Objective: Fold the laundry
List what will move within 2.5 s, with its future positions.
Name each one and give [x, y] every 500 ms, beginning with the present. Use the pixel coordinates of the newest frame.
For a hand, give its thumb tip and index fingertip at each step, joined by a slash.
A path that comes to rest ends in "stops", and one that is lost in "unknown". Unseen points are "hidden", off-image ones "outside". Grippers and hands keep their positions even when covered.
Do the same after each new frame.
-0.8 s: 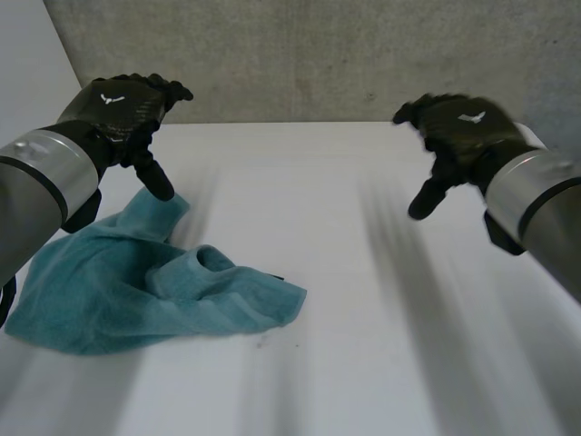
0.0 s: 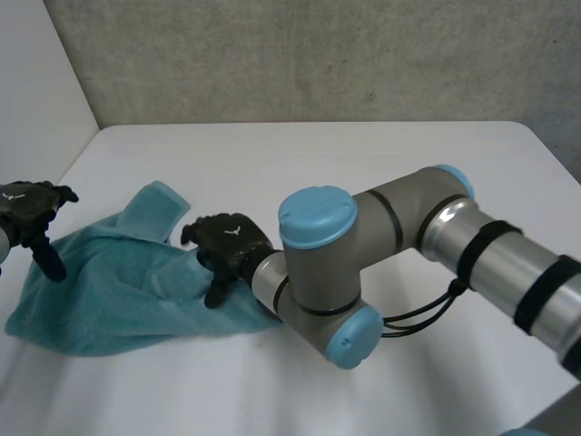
teal towel: [141, 284] [200, 284] [259, 283] [283, 284] [283, 286] [314, 214]
left robot hand: [58, 276]/[75, 199] [86, 276]/[106, 203] [115, 276]/[137, 207] [138, 259]/[161, 203] [147, 242]/[165, 210] [121, 136]/[132, 114]
right robot hand: [212, 303]/[184, 242] [328, 280]/[308, 234] [444, 256]/[432, 227] [486, 255]/[476, 231] [483, 262]/[473, 237] [521, 142]/[514, 113]

